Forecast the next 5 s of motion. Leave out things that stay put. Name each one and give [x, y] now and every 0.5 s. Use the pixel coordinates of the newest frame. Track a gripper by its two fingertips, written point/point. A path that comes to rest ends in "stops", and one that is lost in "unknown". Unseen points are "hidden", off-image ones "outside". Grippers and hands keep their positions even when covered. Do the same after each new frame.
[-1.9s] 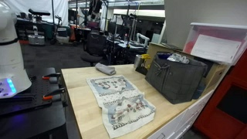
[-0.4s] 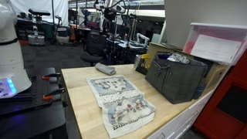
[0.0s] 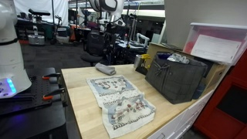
gripper: [110, 50]/[105, 47] [111, 59]/[105, 56] [110, 66]/[104, 63] [110, 67]/[104, 64] [108, 74]/[103, 70] [103, 77]/[98, 73] [102, 78]/[97, 75] [102, 81]/[98, 78] [103, 81]/[100, 78] [102, 78]/[101, 78] [104, 74]/[104, 74]

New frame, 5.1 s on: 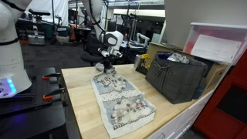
printed white towel: [121, 101] [121, 102] [122, 104] [123, 106] [123, 108] [124, 110] [125, 111] [125, 111] [125, 112] stops
gripper: [105, 72]/[104, 72] [108, 74]/[108, 73] [108, 79]/[108, 78] [108, 85]/[108, 84] [112, 88]/[112, 88] [117, 92]/[117, 92] [121, 92]/[121, 92] [126, 88]/[126, 88] [124, 89]/[123, 90] [120, 82]/[120, 83] [108, 88]/[109, 85]

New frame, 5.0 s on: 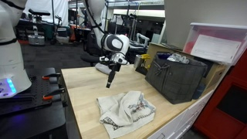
printed white towel: [125, 113] [125, 113] [125, 113] [125, 113] [125, 113] [125, 111] [122, 105] [115, 94] [112, 90] stops
gripper: [108, 88]/[109, 85] [109, 91]/[110, 87] [107, 95]/[107, 91] [106, 97]/[106, 93] [104, 101]/[104, 98] [103, 99]/[103, 99] [103, 87]/[103, 87] [104, 74]/[104, 74] [109, 71]/[107, 69] [117, 78]/[113, 72] [116, 86]/[115, 79]

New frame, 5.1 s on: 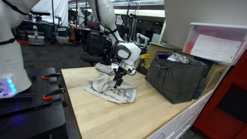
gripper: [115, 88]/[114, 81] [113, 90]/[114, 85] [112, 88]/[112, 87] [110, 85]/[111, 85] [109, 85]/[110, 83] [109, 87]/[109, 86] [111, 86]/[111, 86] [117, 86]/[117, 86] [120, 87]/[120, 87] [118, 86]/[120, 86] [113, 81]/[117, 80]

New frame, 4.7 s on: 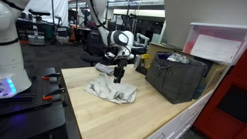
gripper: [116, 83]/[119, 83] [112, 83]/[115, 81] [112, 89]/[114, 88] [115, 90]/[116, 90] [114, 93]/[115, 92] [113, 95]/[113, 95] [113, 95]/[113, 96] [115, 94]/[113, 97] [114, 92]/[113, 99] [115, 89]/[118, 97] [108, 79]/[112, 83]

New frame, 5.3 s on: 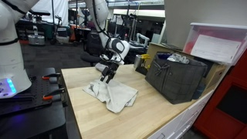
gripper: [102, 81]/[107, 83] [100, 85]/[106, 83] [97, 80]/[103, 76] [88, 83]/[95, 79] [86, 86]/[93, 83] [84, 87]/[91, 85] [78, 87]/[87, 87] [74, 86]/[81, 87] [78, 85]/[87, 85] [98, 85]/[104, 81] [102, 84]/[106, 80]

